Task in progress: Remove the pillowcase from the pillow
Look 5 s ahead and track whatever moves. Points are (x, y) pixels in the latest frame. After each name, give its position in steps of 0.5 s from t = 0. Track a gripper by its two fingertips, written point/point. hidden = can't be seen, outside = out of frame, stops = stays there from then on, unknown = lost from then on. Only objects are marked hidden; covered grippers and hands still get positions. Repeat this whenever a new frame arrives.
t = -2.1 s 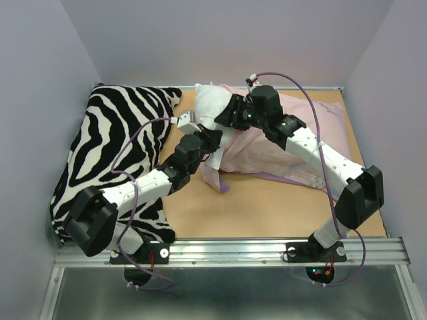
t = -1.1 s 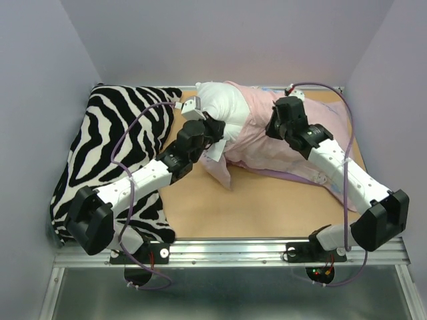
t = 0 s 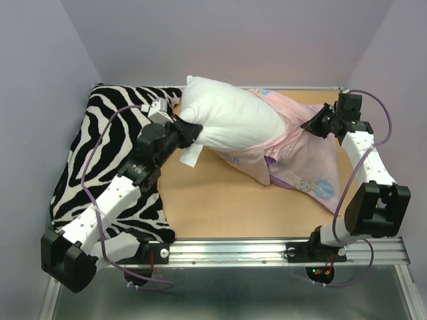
white pillow: (246, 123) (256, 144) (262, 152) (264, 153) (264, 153) (256, 149) (244, 142) (223, 134) (219, 133) stops
pink and purple pillowcase: (292, 144) (306, 144) (307, 143) (312, 141) (312, 141) (306, 143) (296, 147) (281, 145) (271, 144) (266, 138) (266, 137)
robot's left gripper: (199, 125)/(200, 125) (232, 191)/(234, 191) (237, 196)/(247, 195) (205, 172)/(219, 163) (186, 157)/(200, 144) (202, 137)/(202, 137) (182, 114)/(182, 114) (160, 102)/(160, 102) (160, 93)/(179, 86) (178, 143)/(198, 134) (191, 165)/(207, 154)
robot's right gripper: (303, 126)/(304, 126) (291, 108)/(305, 115) (245, 109)/(263, 107) (243, 121)/(259, 116) (251, 119)/(251, 119) (253, 113)/(253, 113) (306, 103)/(306, 103) (291, 105)/(295, 107) (270, 117)/(287, 121) (240, 170)/(258, 170) (242, 162)/(242, 162)

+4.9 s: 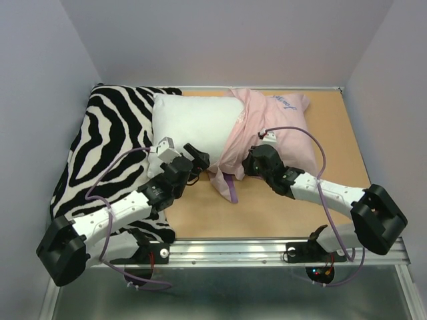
white pillow: (219, 133) (221, 131) (223, 124) (223, 115) (223, 117) (222, 133) (217, 126) (218, 122) (220, 115) stops
pink and purple pillowcase: (266, 137) (267, 137) (271, 134) (276, 129) (282, 130) (290, 146) (266, 138) (268, 131) (268, 122) (265, 122) (264, 121)
robot's left gripper: (190, 166)/(207, 155) (192, 148)/(207, 138) (199, 111)/(199, 111) (173, 97)/(173, 97) (187, 98)/(187, 98) (196, 89)/(196, 89) (197, 93)/(204, 91) (181, 80)/(196, 76) (185, 148)/(197, 142) (199, 145)/(211, 138) (201, 146)/(215, 135)
robot's right gripper: (242, 162)/(242, 162) (246, 161)/(246, 161) (263, 142)/(263, 142) (304, 120)/(304, 120) (310, 116)/(310, 116) (311, 89)/(311, 89) (278, 89)/(292, 97) (293, 69)/(312, 80) (271, 143)/(291, 151) (268, 137)/(286, 145) (275, 140)/(275, 140)

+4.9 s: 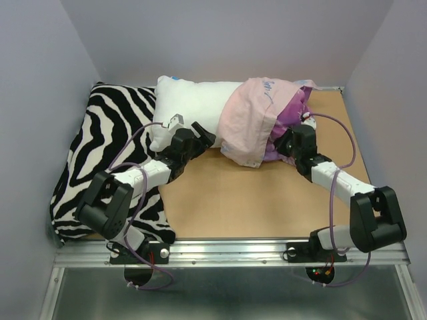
white pillow: (219, 115) (220, 113) (213, 108) (209, 125) (216, 129) (237, 127) (233, 136) (230, 141) (223, 145) stops
pink and purple pillowcase: (264, 121) (265, 118) (264, 115) (291, 141) (313, 150) (316, 152) (315, 142) (323, 125) (328, 123) (315, 149) (308, 160)
robot's left gripper: (201, 146)/(214, 136) (206, 134)/(211, 130) (193, 112)/(193, 112) (163, 112)/(163, 112) (171, 103)/(171, 103) (210, 101)/(211, 101) (213, 98)/(225, 99) (269, 132)/(273, 133) (250, 145)/(250, 145) (241, 141)/(246, 142) (234, 129)/(243, 130)
robot's right gripper: (274, 141)/(275, 142) (282, 137)/(282, 137) (306, 122)/(306, 122) (357, 135)/(357, 135) (367, 111)/(367, 111) (309, 104)/(309, 104) (329, 85)/(329, 85) (364, 54)/(364, 54) (377, 42)/(377, 42) (309, 123)/(314, 126) (297, 127)/(317, 137)

